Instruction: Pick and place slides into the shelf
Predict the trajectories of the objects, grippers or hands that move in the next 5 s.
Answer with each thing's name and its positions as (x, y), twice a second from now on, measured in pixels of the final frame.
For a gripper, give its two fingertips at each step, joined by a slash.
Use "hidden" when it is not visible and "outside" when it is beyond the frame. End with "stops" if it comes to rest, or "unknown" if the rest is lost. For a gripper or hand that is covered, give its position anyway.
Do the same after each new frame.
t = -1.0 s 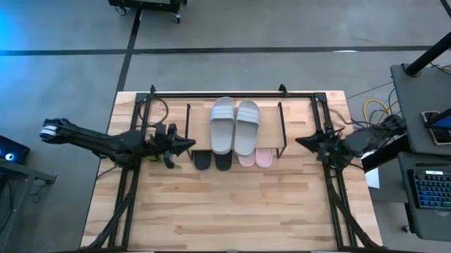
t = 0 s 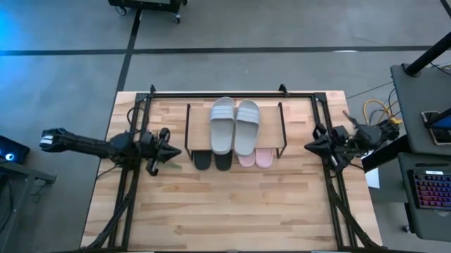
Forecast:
robot's right gripper: (304, 147)/(304, 147) (297, 156)/(297, 156) (295, 162)/(295, 162) (291, 159)/(291, 159) (292, 168)/(292, 168) (292, 171)/(292, 171) (286, 158)/(286, 158) (283, 154)/(283, 154) (284, 160)/(284, 160) stops

